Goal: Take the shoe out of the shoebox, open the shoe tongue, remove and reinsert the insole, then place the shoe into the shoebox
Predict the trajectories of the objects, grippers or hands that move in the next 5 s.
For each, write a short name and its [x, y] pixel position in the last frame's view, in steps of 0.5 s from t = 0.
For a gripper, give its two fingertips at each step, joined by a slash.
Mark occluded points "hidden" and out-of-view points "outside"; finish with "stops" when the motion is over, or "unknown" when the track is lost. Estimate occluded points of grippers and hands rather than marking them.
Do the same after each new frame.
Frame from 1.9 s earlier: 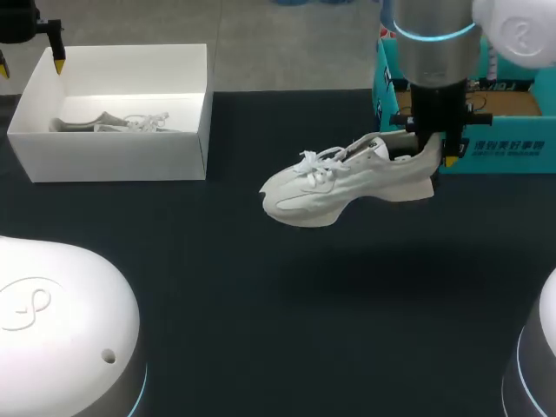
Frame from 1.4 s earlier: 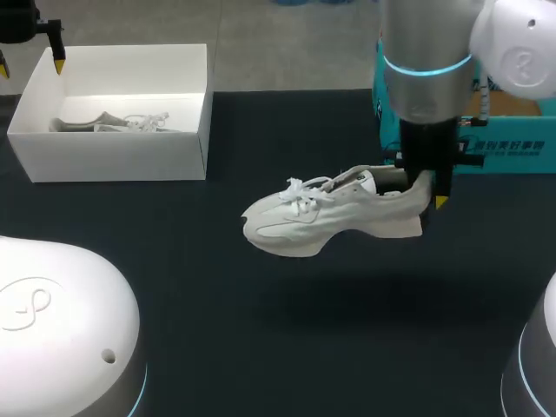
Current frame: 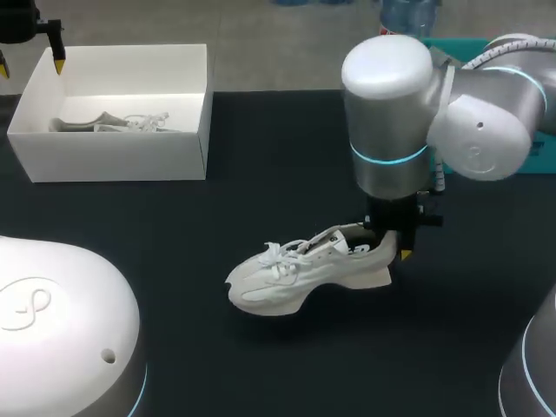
white sneaker: [310, 270] [308, 276] [307, 282] stops
blue and black insole: [312, 275] [310, 281] [308, 286] stops
robot's right gripper: [392, 255]/[401, 256] [385, 276]/[393, 277] [368, 273]/[394, 276] [349, 241]/[399, 238] [350, 230]/[392, 213] [359, 235]/[395, 213] [377, 225]/[398, 191] [391, 226]/[394, 187] [402, 237]/[402, 197] [432, 273]/[429, 232] [441, 290]/[435, 246]

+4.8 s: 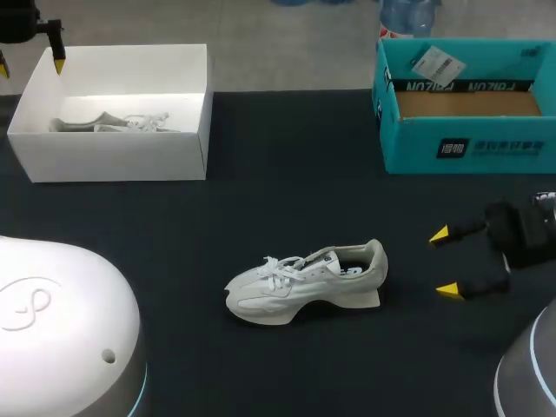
white sneaker: [306, 284] [306, 284] [306, 284] [306, 284] [306, 284] [306, 284] [306, 284] [306, 284] [306, 280] [316, 280] [321, 281]
blue and black insole: [308, 288] [308, 288] [308, 288] [308, 288] [308, 288] [308, 288] [308, 288] [308, 288] [308, 284] [317, 284] [321, 286]
robot's right gripper: [439, 290]/[433, 247] [443, 287]/[437, 244] [439, 281]/[434, 239] [433, 282]/[425, 240] [408, 280]/[398, 240] [394, 283]/[382, 244] [373, 296]/[362, 258] [363, 300]/[352, 263] [360, 297]/[352, 265] [369, 301]/[367, 267] [373, 304]/[370, 271]

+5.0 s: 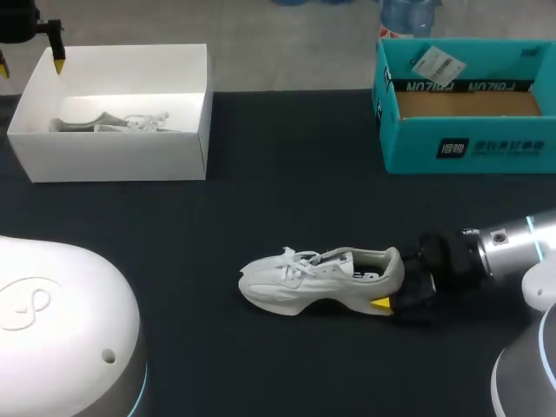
robot's left gripper: [56, 72]/[9, 76] [56, 72]/[9, 76] [56, 72]/[9, 76] [57, 72]/[10, 78] [60, 100]/[13, 112] [62, 115]/[20, 135] [64, 117]/[27, 141] [72, 134]/[56, 164] [61, 133]/[69, 161] [62, 135]/[80, 159] [90, 148]/[127, 161]

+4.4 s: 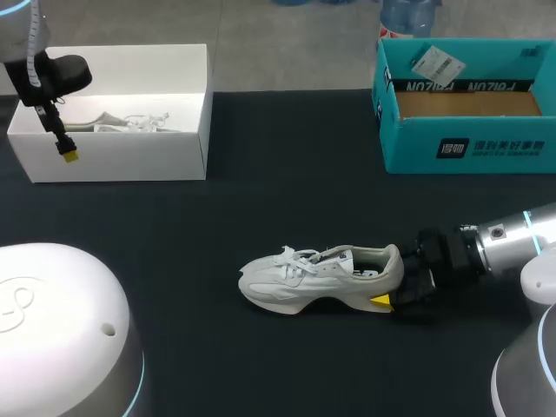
robot's left gripper: [60, 134]/[73, 160] [85, 145]/[119, 162] [122, 167]/[160, 179] [144, 173]/[183, 186] [144, 172]/[183, 185] [167, 188]/[214, 190] [214, 215]/[261, 222] [261, 227]/[308, 237] [297, 232]/[342, 247] [317, 241]/[361, 256] [310, 249]/[355, 262]

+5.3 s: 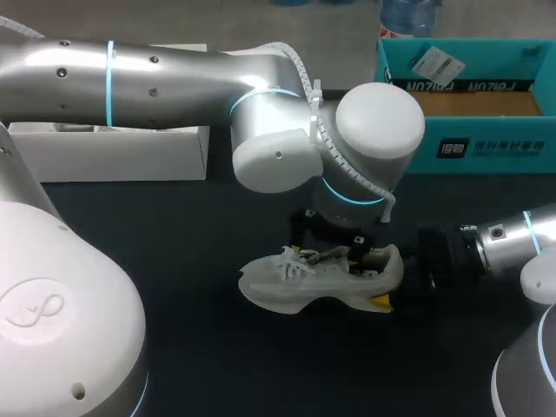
robot's left gripper: [301, 249]/[346, 261] [311, 251]/[324, 254] [304, 251]/[306, 252] [271, 252]/[273, 252] [247, 263]/[267, 263] [240, 254]/[285, 257] [269, 224]/[308, 244] [284, 211]/[306, 246] [293, 214]/[301, 249] [322, 243]/[323, 249] [329, 245]/[329, 246]

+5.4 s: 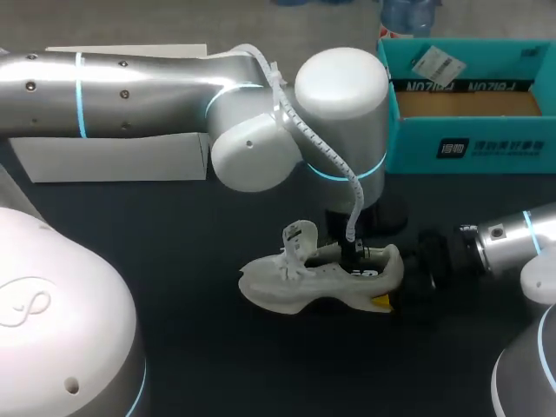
blue and black insole: [321, 284] [321, 284] [321, 284] [321, 284] [321, 284] [321, 283] [321, 278] [326, 268] [334, 263] [341, 263] [348, 263]
robot's left gripper: [350, 259]/[350, 260] [354, 271]/[354, 272] [340, 284]/[340, 285] [339, 285]/[339, 294] [341, 281]/[342, 291] [342, 283]/[342, 286] [334, 271]/[335, 272] [335, 259]/[335, 260] [359, 250]/[359, 251] [362, 250]/[364, 263] [357, 257]/[359, 268]

